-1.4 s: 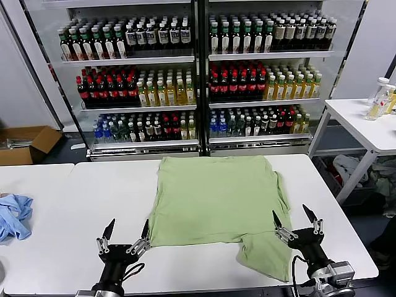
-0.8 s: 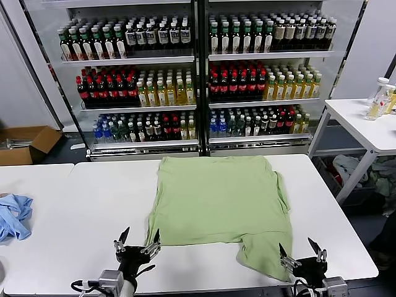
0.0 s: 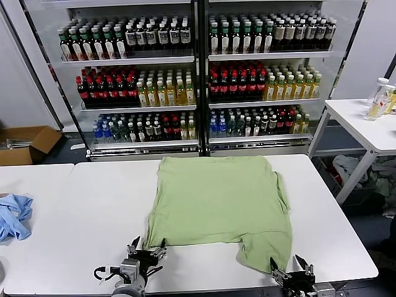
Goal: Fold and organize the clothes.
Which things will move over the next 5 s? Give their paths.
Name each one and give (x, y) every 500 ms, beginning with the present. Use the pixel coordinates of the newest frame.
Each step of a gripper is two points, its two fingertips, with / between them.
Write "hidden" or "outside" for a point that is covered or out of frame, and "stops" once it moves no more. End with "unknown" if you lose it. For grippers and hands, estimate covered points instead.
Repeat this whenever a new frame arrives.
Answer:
light green polo shirt: (222, 207) (219, 207) (217, 207) (215, 204) (213, 197) (212, 194) stops
robot's left gripper: (142, 237)/(165, 239) (157, 243)/(165, 243) (156, 240)/(157, 240) (139, 230)/(140, 230) (138, 220)/(139, 220) (144, 215)/(145, 215) (147, 204)/(148, 204) (147, 200)/(152, 200) (133, 211)/(152, 210) (136, 216)/(152, 215) (144, 219)/(147, 219)
robot's right gripper: (289, 263)/(270, 266) (279, 265)/(276, 265) (282, 248)/(280, 248) (288, 229)/(286, 230) (287, 207)/(285, 207) (278, 193)/(277, 194) (270, 190)/(268, 190) (269, 194)/(261, 196) (286, 207)/(264, 212) (282, 216)/(267, 220) (273, 222)/(271, 222)

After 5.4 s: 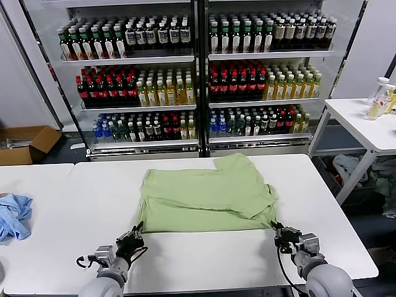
light green polo shirt: (209, 197) (207, 212) (205, 219) (204, 226) (204, 226) (204, 226) (204, 226) (204, 226) (204, 225) (203, 227) (203, 234)
robot's left gripper: (141, 221)/(142, 221) (129, 234)/(131, 234) (117, 247)/(125, 246) (107, 225)/(130, 225) (120, 203)/(143, 203) (127, 193)/(148, 194) (131, 193)/(146, 193) (140, 195)/(143, 195) (139, 191)/(140, 191) (136, 192)/(137, 191) (137, 206)/(138, 206)
robot's right gripper: (275, 226)/(273, 226) (276, 247)/(274, 248) (280, 242)/(267, 248) (278, 209)/(254, 215) (262, 184)/(241, 188) (254, 173)/(235, 176) (246, 179)/(233, 181) (239, 182)/(237, 182) (240, 177)/(239, 177) (250, 180)/(249, 180) (261, 200)/(260, 200)

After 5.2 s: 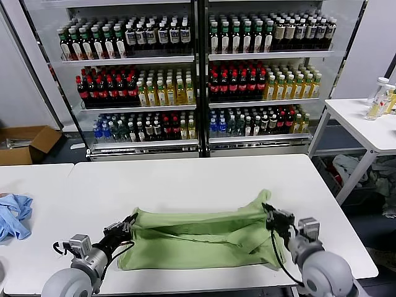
light green polo shirt: (203, 238) (203, 241) (203, 241) (203, 241) (186, 241) (152, 237) (143, 234) (159, 234) (165, 235) stops
robot's left gripper: (137, 213)/(139, 213) (135, 221)/(145, 222) (124, 231)/(148, 234) (129, 237)/(144, 238) (129, 238)/(131, 238) (76, 219)/(77, 218) (100, 204)/(101, 203) (149, 208)/(150, 207) (175, 218)/(184, 216) (153, 215)/(174, 214) (122, 220)/(145, 218)
robot's right gripper: (265, 213)/(263, 213) (269, 228)/(260, 230) (276, 230)/(253, 235) (277, 228)/(253, 234) (280, 224)/(255, 230) (280, 218)/(255, 225) stops

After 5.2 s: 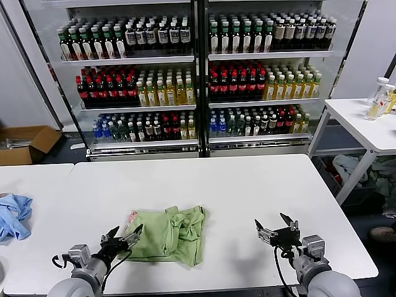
light green polo shirt: (165, 235) (164, 235) (163, 234) (138, 227) (86, 214) (86, 212) (122, 218) (143, 222) (147, 223) stops
robot's left gripper: (121, 226)/(144, 223) (131, 229)/(145, 226) (136, 225)/(139, 224) (126, 216)/(127, 215) (52, 190)/(53, 189) (90, 198)/(91, 197) (157, 217)/(159, 217) (183, 214)/(191, 215) (150, 202)/(171, 202) (106, 201)/(131, 198) (94, 203)/(119, 200)
robot's right gripper: (280, 216)/(255, 222) (282, 215)/(256, 221) (283, 216)/(258, 221) (284, 215)/(259, 220) (282, 214)/(257, 220) (284, 215)/(258, 221) (284, 214)/(258, 220) (279, 211)/(254, 217) (255, 209)/(231, 214) (207, 210)/(185, 215) (187, 212)/(172, 214)

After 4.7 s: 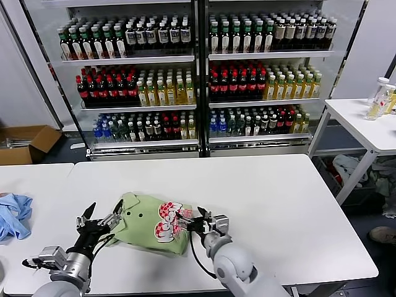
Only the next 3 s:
light green polo shirt: (147, 223) (147, 222) (163, 215) (190, 204) (205, 197) stops
robot's left gripper: (98, 202)/(123, 199) (92, 203)/(118, 199) (94, 204)/(120, 201) (99, 204)/(125, 201) (103, 202)/(129, 201) (106, 200)/(132, 199) (110, 202)/(136, 202)
robot's right gripper: (197, 210)/(174, 214) (185, 212)/(175, 213) (190, 204)/(188, 204) (222, 182)/(220, 182) (247, 166)/(236, 170) (275, 185)/(251, 190) (289, 197)/(262, 203)

